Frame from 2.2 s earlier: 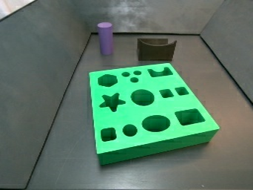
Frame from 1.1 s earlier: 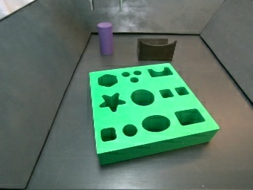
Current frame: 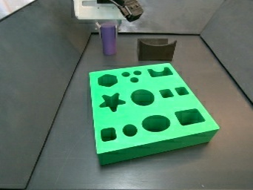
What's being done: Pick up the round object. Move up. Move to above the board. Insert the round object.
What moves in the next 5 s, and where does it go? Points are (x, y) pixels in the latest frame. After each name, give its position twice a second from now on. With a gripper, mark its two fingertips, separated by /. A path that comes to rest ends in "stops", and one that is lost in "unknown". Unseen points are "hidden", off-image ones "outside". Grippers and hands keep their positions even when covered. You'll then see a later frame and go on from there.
purple cylinder: (109, 39) (109, 39) (108, 38) (109, 31) (108, 17) (108, 7) (108, 0) hidden hidden hidden hidden
gripper: (116, 38)/(103, 38) (115, 37)/(105, 38) (115, 38)/(105, 38) (115, 30)/(105, 30) (115, 16)/(104, 17) outside outside outside outside outside outside

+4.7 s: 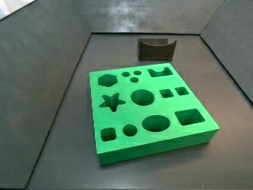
purple cylinder: hidden hidden (127, 0) (129, 0) (137, 8) (144, 30) (147, 49) (148, 65) (148, 76) (145, 82) (142, 87)
gripper: outside outside outside outside (151, 4)/(129, 3) (156, 30)/(136, 29) (158, 49)/(139, 49) (160, 64)/(142, 64) (160, 74)/(142, 74) (152, 82)/(135, 81) (151, 86)/(135, 86)

